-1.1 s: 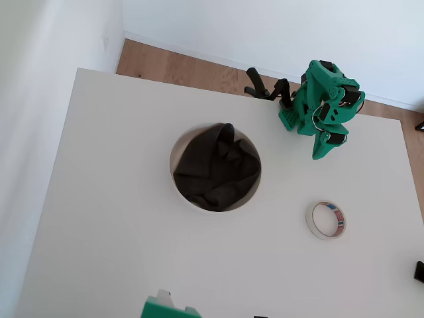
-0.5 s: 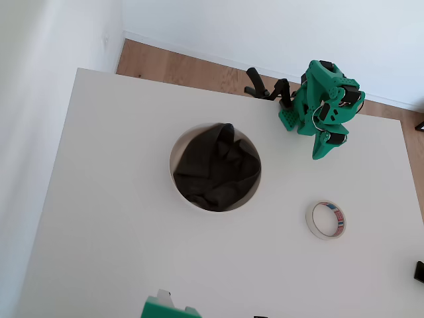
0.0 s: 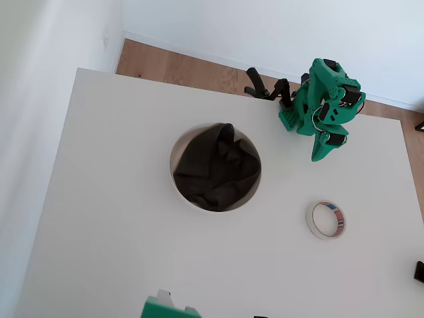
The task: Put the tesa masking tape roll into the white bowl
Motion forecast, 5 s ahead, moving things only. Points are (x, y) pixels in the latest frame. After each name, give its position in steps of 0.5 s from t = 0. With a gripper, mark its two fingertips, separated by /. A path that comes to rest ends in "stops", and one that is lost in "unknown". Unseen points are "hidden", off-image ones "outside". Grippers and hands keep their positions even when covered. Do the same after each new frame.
white masking tape roll: (326, 220) (326, 220) (326, 220) (326, 220) (326, 220) (326, 221) (334, 217) (321, 201) (291, 180) (238, 171) (210, 172)
gripper: (312, 162)/(312, 162) (315, 185)/(317, 192) (320, 200)/(324, 214) (322, 202)/(326, 217) (325, 202)/(329, 217) (325, 201)/(329, 215) (332, 197)/(333, 200) (335, 198)/(336, 200) (325, 169)/(326, 170) (232, 160)/(230, 161) (222, 165)/(214, 169)

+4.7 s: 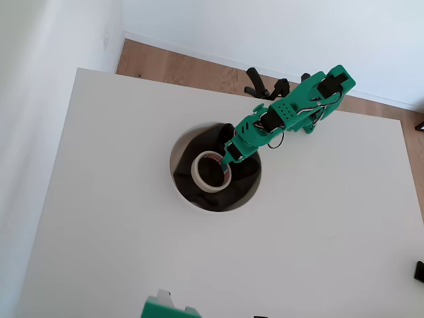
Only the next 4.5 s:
gripper: (224, 164)/(222, 165) (221, 166)/(221, 166) (247, 183)/(247, 183) (338, 184)/(338, 184) (339, 165)/(339, 165) (319, 164)/(319, 164) (314, 161)/(314, 161) stops

